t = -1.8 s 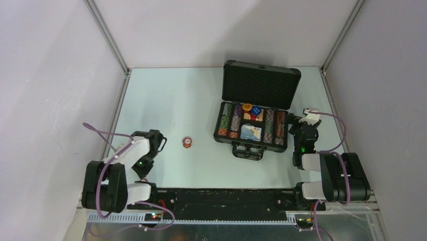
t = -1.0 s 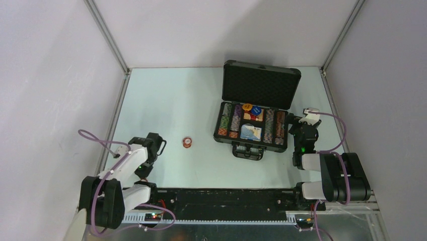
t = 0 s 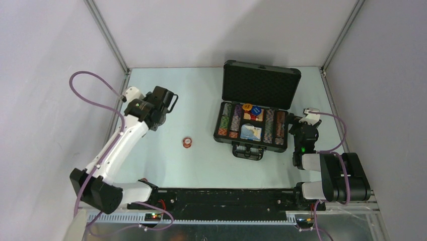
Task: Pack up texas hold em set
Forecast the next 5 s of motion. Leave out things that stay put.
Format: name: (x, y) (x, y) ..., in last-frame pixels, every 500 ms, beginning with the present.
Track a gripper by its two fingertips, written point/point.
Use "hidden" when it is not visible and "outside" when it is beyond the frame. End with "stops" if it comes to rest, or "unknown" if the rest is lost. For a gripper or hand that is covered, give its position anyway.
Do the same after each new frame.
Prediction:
robot's left gripper: (140, 128)/(155, 112) (149, 126)/(166, 111) (141, 125)/(160, 112) (145, 120)/(165, 112) (139, 122)/(159, 114) (138, 119)/(159, 112) (133, 119)/(154, 112) (128, 118)/(149, 110) (129, 119)/(151, 112) stops
robot's right gripper: (287, 116)/(305, 120) (287, 116)/(305, 120) (287, 116)/(305, 120) (288, 116)/(305, 120) (294, 103)/(312, 109) (207, 124)/(221, 122) (150, 165)/(150, 165) (140, 175)/(140, 175) (138, 179)/(138, 179) (143, 178)/(143, 178) (144, 177)/(144, 177)

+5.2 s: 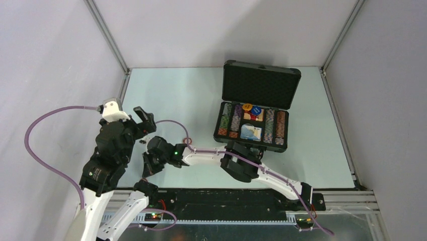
robot's left gripper: (130, 120)/(152, 114) (130, 121)/(151, 114) (130, 121)/(152, 114) (127, 122)/(149, 115) (119, 126)/(141, 117) (119, 127)/(142, 118) (118, 127)/(140, 118) (118, 127)/(140, 117) (129, 125)/(150, 117) stops
robot's right gripper: (144, 177)/(144, 177) (144, 177)/(144, 177) (147, 177)/(147, 177) (143, 173)/(143, 173) (136, 166)/(136, 166) (141, 170)/(141, 170) (151, 162)/(151, 162) (192, 119)/(192, 119) (238, 116)/(252, 118) (242, 127)/(258, 128) (240, 128)/(255, 128)

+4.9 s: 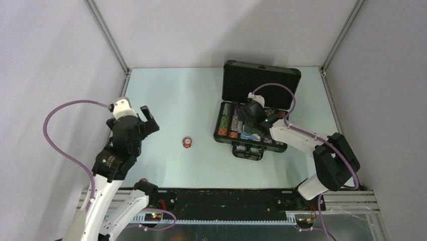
clear round dealer button: (243, 128) (242, 128) (240, 127) (236, 126) (233, 124) stops
robot's right gripper: (241, 128)/(255, 128) (241, 130)/(254, 129) (241, 130)/(254, 129) (234, 123)/(247, 122) (227, 121)/(239, 119) (226, 121)/(243, 119) (235, 117)/(248, 121) (233, 118)/(241, 122) (235, 120)/(239, 123) (237, 122)/(238, 122) (236, 117)/(243, 121)

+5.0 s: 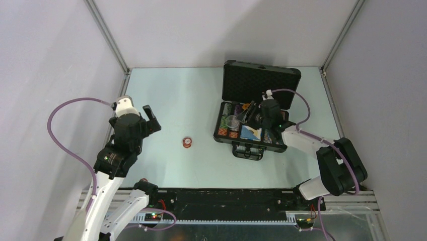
clear round dealer button: (232, 122) (232, 122) (231, 121) (233, 121) (234, 120) (234, 120) (233, 119) (232, 118) (232, 117) (230, 115) (220, 123)
robot's right gripper: (236, 117)/(242, 121) (225, 116)/(241, 120) (226, 120)/(243, 123) (229, 121)/(243, 122) (232, 121)/(239, 121) (233, 121)/(237, 121) (233, 119)/(234, 119) (232, 116)/(235, 117) (233, 116)/(233, 116) (235, 116)/(235, 117) (224, 123)/(225, 123)

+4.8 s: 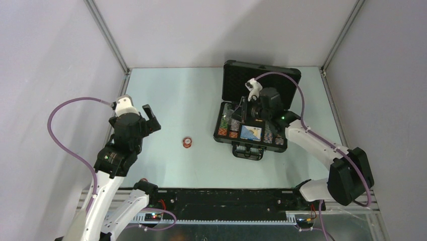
red and white poker chip: (143, 181) (143, 181) (143, 181) (143, 181) (143, 181) (143, 181) (143, 181) (149, 177) (153, 173) (155, 171) (158, 169)
clear round dealer button: (228, 114) (202, 143) (167, 159) (146, 166) (143, 172) (141, 176) (143, 178) (150, 174) (156, 170) stops
robot's left gripper: (133, 124)/(154, 116) (132, 124)/(153, 116) (129, 125)/(150, 116) (124, 124)/(145, 116) (124, 128)/(146, 120) (124, 128)/(146, 120) (124, 128)/(146, 120) (125, 128)/(147, 120) (126, 127)/(148, 120) (120, 124)/(142, 116) (118, 125)/(140, 117)
robot's right gripper: (230, 116)/(231, 116) (205, 141)/(206, 140) (167, 157)/(168, 157) (144, 164)/(145, 164) (144, 171)/(144, 171) (140, 173)/(140, 173) (144, 178)/(145, 178) (149, 176)/(149, 176) (164, 162)/(164, 162) (158, 161)/(158, 161) (151, 164)/(152, 164)

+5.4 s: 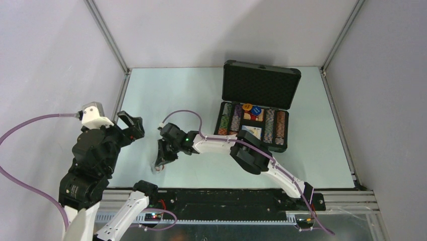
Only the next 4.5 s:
red and white poker chip: (159, 167) (174, 162) (192, 156) (193, 154) (193, 154) (193, 154) (193, 154) (193, 154) (193, 154) hidden
clear round dealer button: (156, 168) (173, 161) (193, 154) (208, 134) (236, 131) (249, 131) stops
robot's left gripper: (118, 125)/(140, 117) (118, 125)/(141, 117) (119, 125)/(141, 117) (124, 125)/(146, 117) (135, 125)/(155, 117) (137, 125)/(158, 118) (138, 124)/(159, 117) (139, 125)/(159, 118) (132, 129)/(153, 121) (132, 132)/(153, 124)
robot's right gripper: (158, 165)/(158, 165) (176, 159)/(176, 159) (192, 153)/(193, 153) (208, 131)/(208, 131) (252, 132)/(252, 132) (251, 130)/(252, 130) (252, 129)/(261, 134) (248, 124)/(261, 127) (189, 149)/(204, 143) (188, 156)/(201, 149)

